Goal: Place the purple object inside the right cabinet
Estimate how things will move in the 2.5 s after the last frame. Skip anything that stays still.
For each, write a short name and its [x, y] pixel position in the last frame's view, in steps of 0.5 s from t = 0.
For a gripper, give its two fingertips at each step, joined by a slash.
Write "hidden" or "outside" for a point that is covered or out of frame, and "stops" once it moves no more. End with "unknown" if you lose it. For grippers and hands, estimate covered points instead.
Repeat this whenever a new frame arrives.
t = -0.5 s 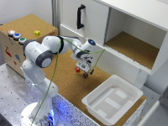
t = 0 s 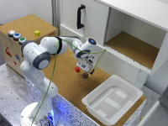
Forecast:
gripper: [83, 65]/[83, 65] [89, 69]/[85, 66] [91, 73]/[83, 69] [89, 74]/[82, 69] [88, 74]/[84, 71] [91, 70]/[89, 68]

